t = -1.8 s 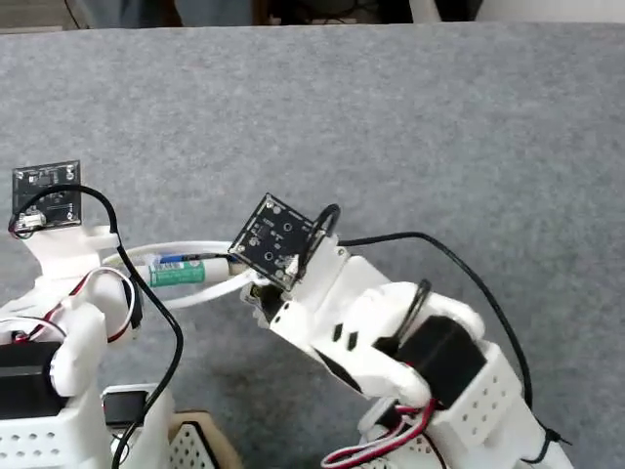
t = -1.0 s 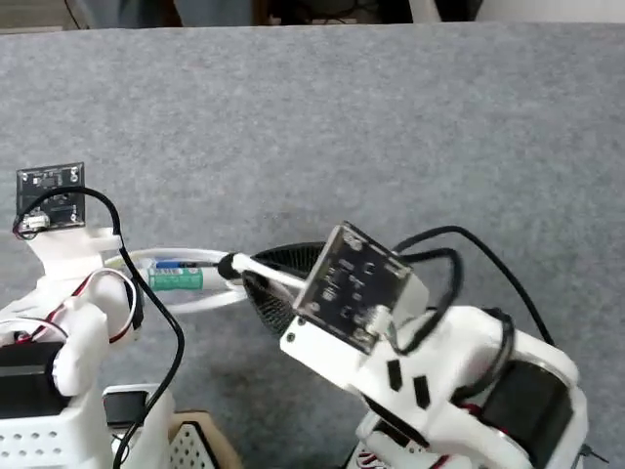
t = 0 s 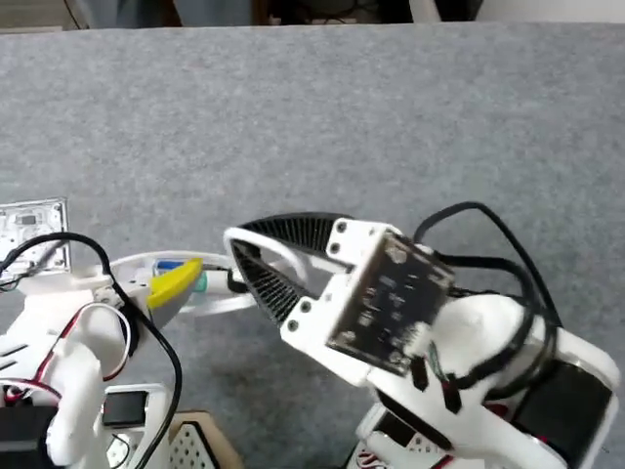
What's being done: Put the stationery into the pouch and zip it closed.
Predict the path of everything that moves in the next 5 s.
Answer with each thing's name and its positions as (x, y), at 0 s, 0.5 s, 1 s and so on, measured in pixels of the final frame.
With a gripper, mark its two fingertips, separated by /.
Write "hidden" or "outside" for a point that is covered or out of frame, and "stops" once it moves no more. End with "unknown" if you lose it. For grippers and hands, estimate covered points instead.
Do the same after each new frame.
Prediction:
translucent zipper pouch: (182, 282) (186, 260) (191, 237) (268, 240) (316, 238) (345, 211) (455, 193) (475, 208) (422, 199) (389, 196) (343, 213)
left gripper: (92, 273)/(202, 259) (86, 261)/(198, 255) (81, 250)/(194, 252) (82, 249)/(194, 252) (91, 250)/(200, 255) (96, 250)/(204, 257) (96, 250)/(204, 257) (98, 251)/(206, 259) (107, 253)/(214, 267) (128, 251)/(230, 272) (150, 246)/(248, 273)
right gripper: (230, 240)/(238, 230) (266, 175)/(276, 165) (301, 110)/(315, 101) (371, 69)/(386, 62) (401, 32)/(419, 25) (448, 0)/(467, 0) outside outside outside (359, 0)/(376, 0) (327, 7)/(345, 2)

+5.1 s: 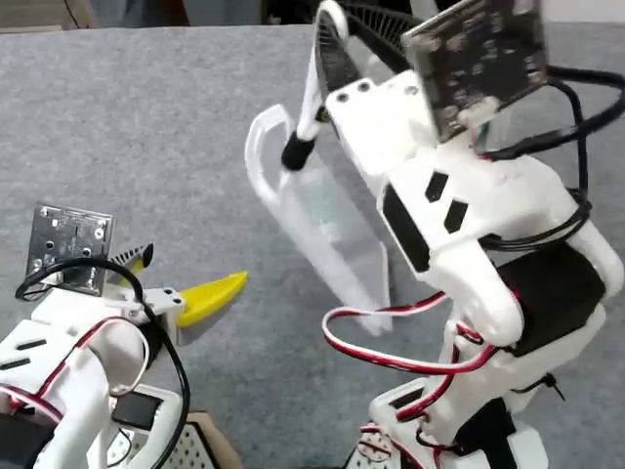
translucent zipper pouch: (320, 219) (320, 219) (322, 220) (348, 223) (316, 199) (360, 167) (323, 200) (332, 215) (334, 212) (330, 204) (344, 206)
left gripper: (150, 246)/(248, 273) (164, 227)/(261, 256) (183, 192)/(278, 215) (229, 206)/(323, 237) (243, 212)/(335, 250) (227, 183)/(318, 210) (234, 179)/(326, 209) (241, 175)/(330, 205) (238, 177)/(329, 207) (258, 186)/(345, 218) (296, 172)/(373, 198)
right gripper: (324, 11)/(341, 3) (360, 21)/(376, 14) (382, 32)/(398, 27) (409, 14)/(427, 9) (384, 0)/(400, 0) (400, 5)/(416, 4) (408, 26)/(425, 21) (424, 35)/(441, 31) (441, 10)/(459, 9) (446, 0)/(464, 0) (453, 25)/(471, 22)

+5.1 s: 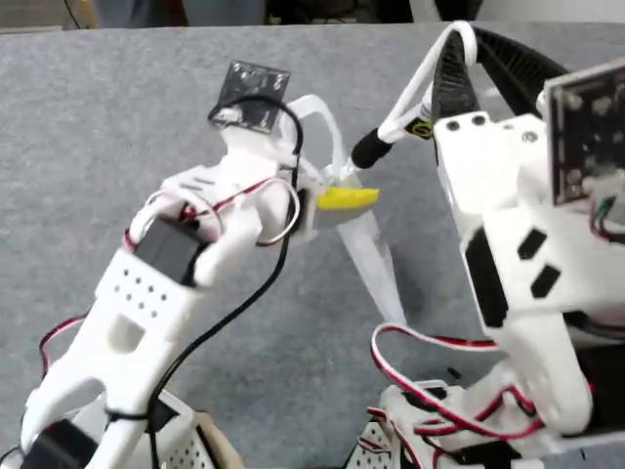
translucent zipper pouch: (348, 206) (359, 200) (370, 194) (359, 195) (352, 195) (346, 197) (345, 201) (344, 205) (341, 208) stops
left gripper: (305, 168)/(379, 192) (312, 167)/(364, 179) (311, 168)/(342, 174) (308, 160)/(346, 169) (311, 156)/(347, 166) (323, 164)/(355, 179) (334, 173)/(354, 183) (336, 177)/(352, 187) (332, 180)/(356, 195) (328, 182)/(360, 204) (327, 183)/(361, 206)
right gripper: (454, 31)/(473, 27) (462, 38)/(481, 35) (462, 41)/(480, 38) (458, 46)/(477, 43) (442, 62)/(461, 59) (423, 79)/(441, 75) (417, 83)/(435, 79) (419, 83)/(437, 79) (423, 82)/(441, 78) (426, 80)/(445, 76) (455, 66)/(473, 64)

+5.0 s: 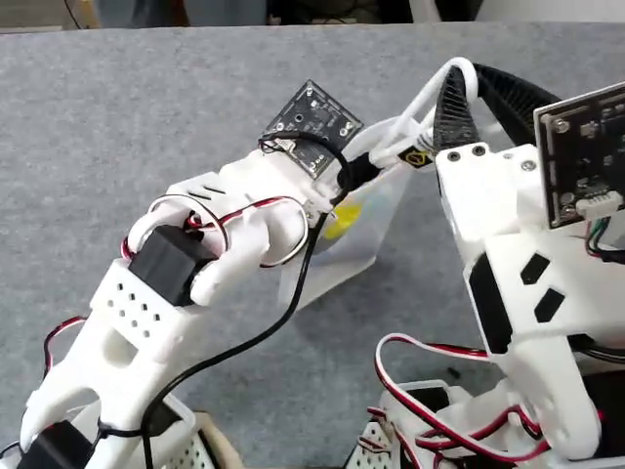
translucent zipper pouch: (342, 213) (336, 209) (331, 208) (311, 226) (293, 243) (281, 253) (266, 266) (256, 274) (266, 265) (278, 254) (280, 253)
left gripper: (327, 183)/(361, 206) (328, 184)/(345, 198) (328, 186)/(336, 193) (312, 193)/(321, 200) (300, 199)/(310, 207) (299, 202)/(308, 210) (298, 205)/(307, 213) (298, 208)/(307, 216) (298, 210)/(307, 218) (289, 209)/(298, 217) (290, 207)/(300, 215)
right gripper: (455, 66)/(473, 64) (452, 67)/(470, 64) (452, 67)/(470, 64) (456, 48)/(473, 45) (460, 33)/(477, 30) (463, 30)/(478, 27) (467, 29)/(482, 27) (475, 33)/(488, 32) (494, 54)/(507, 53) (524, 81)/(536, 81) (532, 91)/(544, 91)

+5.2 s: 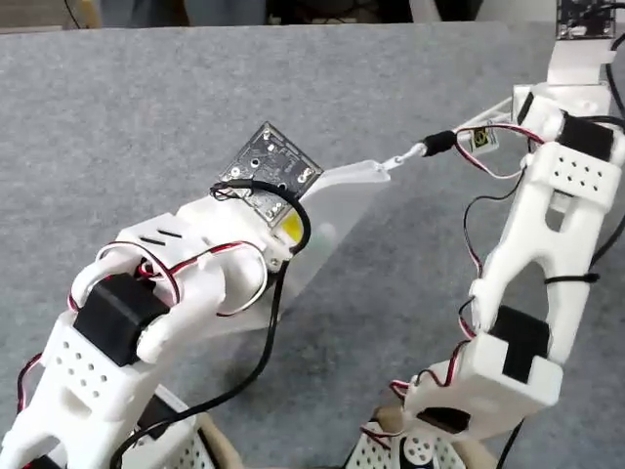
translucent zipper pouch: (280, 253) (273, 257) (254, 246) (249, 246) (231, 241) (213, 235) (198, 231) stops
left gripper: (289, 207)/(299, 215) (269, 205)/(305, 236) (238, 195)/(299, 233) (241, 198)/(323, 236) (238, 201)/(305, 232) (235, 205)/(287, 227) (227, 207)/(259, 221) (165, 218)/(178, 224) (122, 262)/(133, 264) (128, 297)/(138, 298) (141, 310)/(151, 312)
right gripper: (535, 92)/(547, 92) (532, 106)/(559, 107) (495, 118)/(571, 122) (490, 138)/(571, 142) (486, 150)/(561, 154) (482, 163)/(550, 165) (480, 174)/(537, 176) (476, 207)/(504, 207) (466, 258)/(479, 258) (452, 294)/(462, 294) (440, 313)/(451, 313)

